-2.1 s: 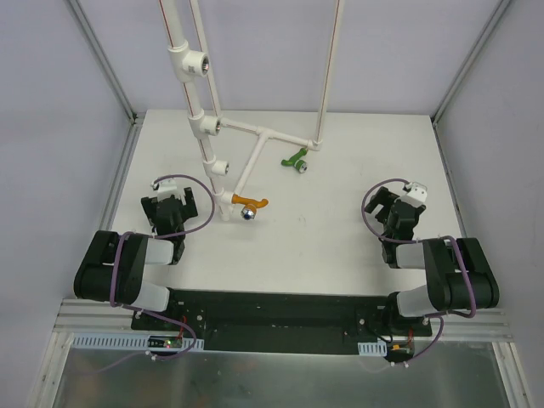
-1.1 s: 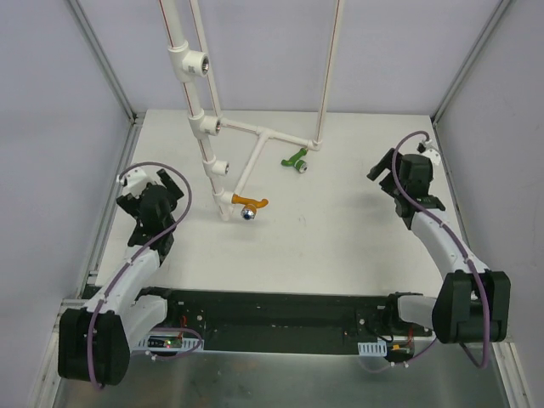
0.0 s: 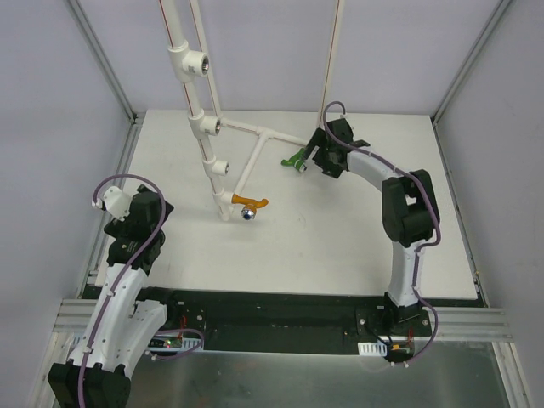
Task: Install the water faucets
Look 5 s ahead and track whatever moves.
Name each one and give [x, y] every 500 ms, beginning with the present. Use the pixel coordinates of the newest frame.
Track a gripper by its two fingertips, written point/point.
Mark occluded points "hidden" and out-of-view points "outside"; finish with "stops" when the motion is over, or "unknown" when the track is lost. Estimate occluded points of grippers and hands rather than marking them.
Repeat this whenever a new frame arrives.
green faucet with chrome knob: [296, 161] [296, 161] [295, 164] [297, 184] [305, 217] [310, 247] [310, 247] [310, 247] [310, 247] [310, 246] [307, 239]
robot's left gripper: [134, 226]/[157, 201] [138, 226]/[161, 201] [141, 226]/[164, 202] [148, 224]/[171, 201] [165, 240]/[188, 221] [189, 258]/[207, 241] [191, 248]/[210, 232] [215, 256]/[242, 251] [220, 259]/[249, 253] [216, 259]/[244, 254] [221, 255]/[251, 253]
robot's right gripper: [304, 158]/[325, 171] [295, 153]/[314, 166] [295, 158]/[314, 169] [296, 178]/[313, 186] [304, 215]/[323, 220] [303, 242]/[328, 245] [304, 238]/[331, 243] [307, 236]/[334, 242] [309, 245]/[335, 251] [307, 245]/[328, 250] [308, 242]/[324, 247]

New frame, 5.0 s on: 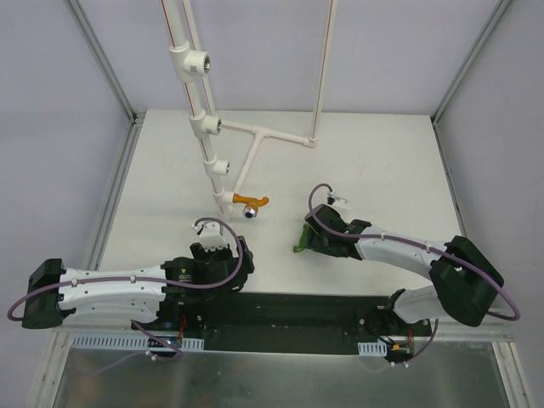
green faucet with chrome knob: [307, 239] [310, 237] [313, 235] [314, 232] [315, 232] [317, 233] [309, 238] [292, 249] [281, 263] stops
robot's left gripper: [221, 255]/[252, 252] [225, 255]/[255, 252] [228, 254]/[257, 252] [231, 252]/[261, 250] [232, 253]/[261, 251] [231, 252]/[260, 249] [231, 250]/[259, 246] [243, 240]/[268, 230] [257, 241]/[280, 231] [270, 242]/[282, 237] [274, 242]/[281, 240]
robot's right gripper: [308, 243]/[324, 247] [310, 245]/[327, 250] [326, 251]/[327, 251] [316, 231]/[342, 241] [310, 233]/[337, 244] [311, 234]/[333, 243] [310, 248]/[333, 249] [289, 255]/[310, 244] [281, 269]/[300, 252] stops

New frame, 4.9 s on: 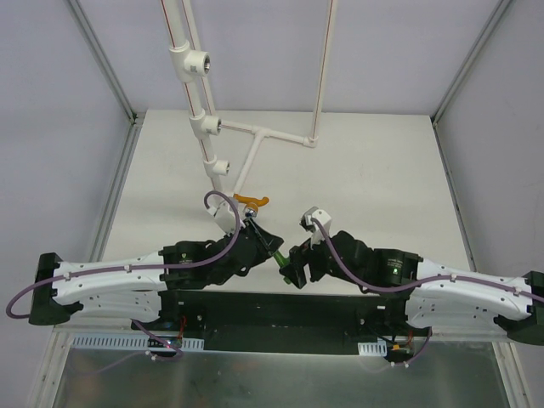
green faucet with chrome knob: [282, 263] [277, 262] [283, 260] [290, 250] [298, 242] [306, 239] [314, 239] [315, 242] [319, 239] stops
robot's left gripper: [275, 242]/[281, 239] [263, 243]/[269, 241] [272, 237]/[276, 236] [279, 229]/[283, 228] [284, 223]/[286, 221] [289, 221]/[291, 218] [285, 221]/[291, 215] [291, 231]/[301, 227] [295, 234]/[304, 230] [301, 232]/[306, 227] [305, 230]/[308, 227]
robot's right gripper: [282, 268]/[301, 252] [287, 267]/[304, 253] [295, 260]/[307, 252] [294, 257]/[302, 247] [289, 248]/[297, 240] [292, 237]/[295, 235] [303, 240]/[308, 237] [304, 248]/[308, 244] [310, 241]/[314, 238] stops

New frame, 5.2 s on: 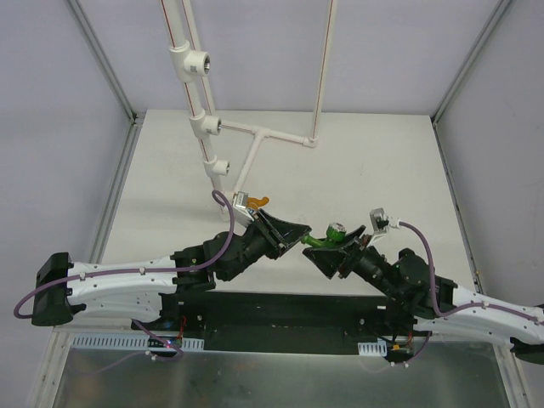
green faucet with chrome knob: [325, 241] [327, 240] [328, 240] [326, 241] [325, 241] [324, 240] [325, 237] [325, 234] [320, 232] stops
robot's left gripper: [307, 230]/[310, 227] [310, 230]/[312, 227] [310, 228]/[312, 225] [307, 228]/[308, 225] [306, 232]/[309, 226] [309, 232]/[310, 230] [310, 229]/[312, 227] [307, 224]/[308, 221] [302, 221]/[302, 219] stops
robot's right gripper: [304, 249]/[312, 241] [311, 246]/[315, 241] [310, 246]/[314, 239] [311, 246]/[314, 241] [311, 244]/[315, 240] [309, 244]/[313, 240] [311, 244]/[319, 235] [305, 243]/[314, 235] [304, 240]/[311, 234] [302, 236]/[307, 232] [302, 233]/[306, 230]

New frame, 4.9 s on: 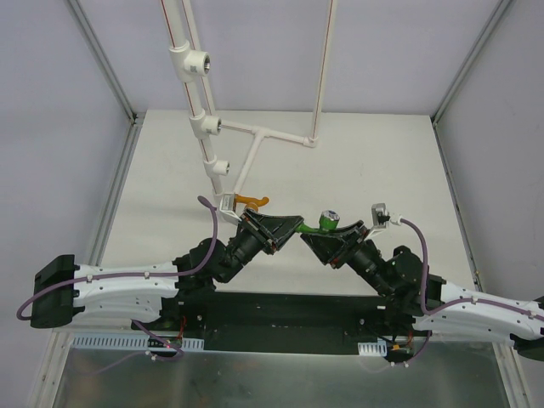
robot's right gripper: [302, 233]/[306, 230] [304, 231]/[308, 227] [303, 231]/[307, 228] [301, 234]/[306, 230] [298, 240]/[304, 236] stops

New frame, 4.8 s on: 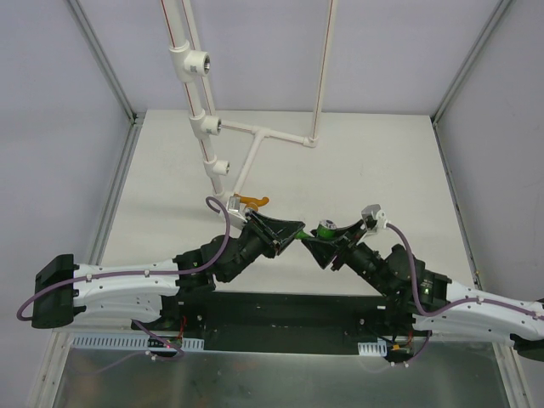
robot's right gripper: [303, 238]/[312, 231] [299, 240]/[308, 233] [300, 236]/[311, 228] [302, 233]/[309, 228] [300, 234]/[307, 230] [301, 241]/[307, 236] [297, 246]/[304, 241] [300, 243]/[307, 238] [304, 236]/[312, 229] [304, 231]/[314, 224] [304, 228]/[320, 218]

